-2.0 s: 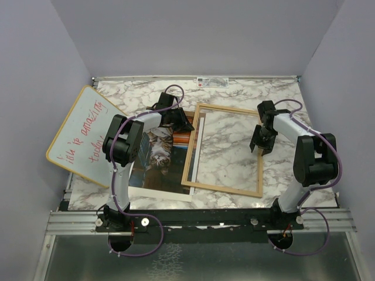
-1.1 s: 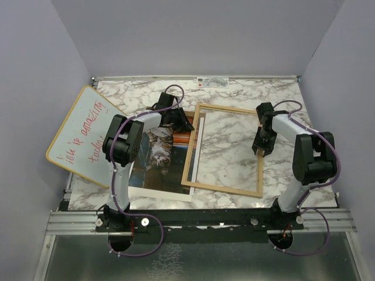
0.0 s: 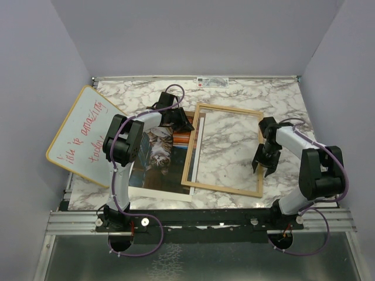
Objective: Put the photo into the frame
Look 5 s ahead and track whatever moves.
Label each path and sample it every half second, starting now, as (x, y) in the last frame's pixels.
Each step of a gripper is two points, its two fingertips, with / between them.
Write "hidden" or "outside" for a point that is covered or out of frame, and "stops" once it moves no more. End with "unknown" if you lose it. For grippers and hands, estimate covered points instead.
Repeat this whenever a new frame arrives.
wooden picture frame: (226, 149) (226, 149) (226, 149) (226, 149) (226, 149) (226, 149) (226, 149) (226, 149) (226, 149) (233, 150) (242, 150)
robot's left gripper: (189, 131)/(192, 129) (189, 130)/(192, 129) (189, 130)/(192, 128) (188, 130)/(192, 128) (188, 130)/(192, 128) (188, 130)/(192, 128) (188, 130)/(192, 128) (188, 129)/(192, 127) (187, 129)/(193, 126) (193, 130)/(199, 128) (204, 133)/(210, 132)
robot's right gripper: (256, 172)/(265, 176) (258, 178)/(265, 181) (260, 177)/(266, 180) (253, 167)/(258, 169) (238, 175)/(242, 176) (239, 183)/(243, 183) (240, 182)/(244, 183) (243, 146)/(251, 149) (257, 133)/(270, 141) (254, 128)/(265, 136) (264, 124)/(275, 132)

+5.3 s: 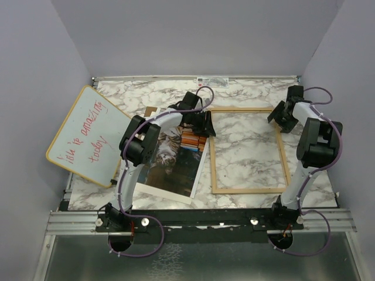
white mat border: (170, 155) (169, 154) (168, 154) (168, 154) (168, 154) (167, 153) (167, 153) (167, 153) (166, 152) (166, 151) (166, 148)
robot's left gripper: (209, 136)/(215, 135) (191, 133)/(201, 133) (174, 139)/(179, 138) (164, 151)/(170, 151) (158, 166)/(162, 165) stops
robot's right gripper: (269, 123)/(280, 131) (267, 109)/(279, 119) (213, 129)/(220, 133) (192, 170)/(201, 174) (181, 196)/(194, 201) (176, 189)/(186, 196) (181, 186)/(190, 194) (186, 184)/(195, 192) (175, 181)/(184, 189) (174, 175)/(179, 180) (176, 174)/(176, 174)

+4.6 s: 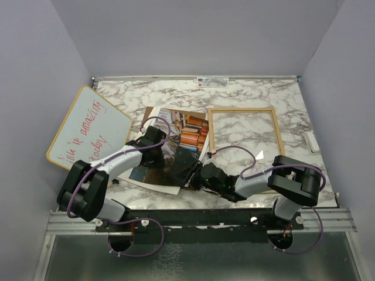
cat and books photo: (172, 149) (172, 144) (176, 133) (177, 124) (174, 118) (172, 117) (172, 117) (172, 118) (173, 118) (173, 119) (170, 120)
white mat border: (166, 151) (167, 147) (168, 140) (169, 131) (167, 124) (166, 121) (166, 122) (166, 122) (166, 123) (166, 123) (161, 126)
robot's left gripper: (158, 166)/(163, 165) (155, 165)/(164, 163) (146, 146)/(165, 137) (135, 142)/(151, 127) (142, 163)/(154, 151) (144, 148)/(152, 135) (148, 150)/(154, 139) (150, 147)/(155, 136) (151, 146)/(154, 139) (152, 148)/(156, 139) (155, 141)/(155, 141)
robot's right gripper: (175, 175)/(179, 179) (178, 172)/(178, 172) (193, 147)/(193, 147) (189, 135)/(189, 135) (184, 123)/(184, 123) (182, 122)/(182, 122) (182, 122)/(182, 122) (182, 125)/(182, 125) (182, 125)/(182, 125) (181, 126)/(181, 126) (182, 135)/(182, 135)

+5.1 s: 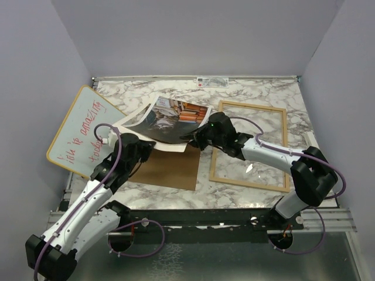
cat and books photo: (169, 121) (171, 127) (171, 152) (166, 160) (165, 156) stops
white mat border: (159, 127) (156, 127) (144, 133) (134, 123) (118, 87) (138, 74) (169, 79) (178, 80) (177, 82) (179, 85) (184, 86)
robot's left gripper: (154, 142)/(154, 142) (144, 137)/(144, 137) (128, 118)/(128, 118) (132, 102)/(132, 102) (118, 70)/(118, 70) (126, 57)/(126, 57) (164, 72)/(164, 72) (166, 72)/(166, 72) (162, 76)/(162, 76) (161, 76)/(161, 76) (165, 73)/(165, 73)
robot's right gripper: (182, 136)/(182, 138) (189, 146)/(200, 158) (196, 127)/(211, 132) (193, 133)/(210, 133) (182, 153)/(196, 151) (175, 142)/(188, 140) (200, 98)/(214, 90) (212, 81)/(226, 65) (210, 73)/(223, 53) (211, 79)/(214, 68) (214, 83)/(214, 83)

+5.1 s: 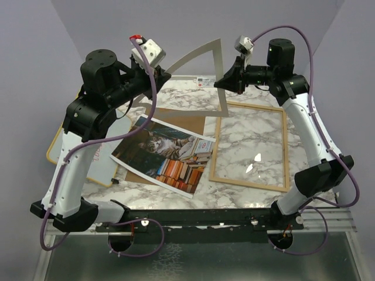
white mat border: (185, 87) (197, 123) (237, 138) (248, 138) (254, 139) (261, 142) (254, 142) (252, 141) (251, 143) stops
robot's left gripper: (169, 73)/(170, 74) (186, 81)/(193, 84) (179, 84)/(197, 87) (167, 115)/(185, 117) (167, 118)/(184, 119) (169, 119)/(186, 121) (170, 119)/(187, 121) (171, 120)/(187, 121) (171, 120)/(187, 121) (172, 118)/(189, 119) (179, 124)/(194, 123)
robot's right gripper: (214, 84)/(214, 84) (227, 116)/(227, 116) (266, 134)/(266, 134) (285, 134)/(285, 134) (288, 130)/(288, 130) (295, 135)/(295, 135) (282, 133)/(282, 133) (272, 134)/(284, 132) (274, 132)/(295, 129) (267, 125)/(277, 127) (251, 107)/(254, 109)

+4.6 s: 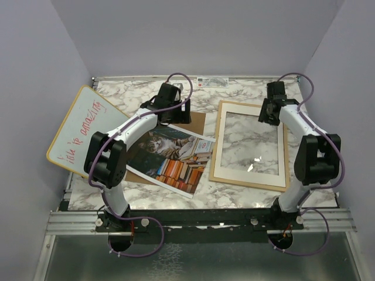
robot's left gripper: (174, 120)/(190, 120) (180, 124)/(194, 123) (180, 126)/(194, 125) stops
robot's right gripper: (263, 121)/(271, 124) (250, 109)/(253, 110) (249, 110)/(252, 112) (240, 103)/(244, 105) (238, 106)/(242, 108) (255, 97)/(259, 99) (268, 109)/(274, 113) stops

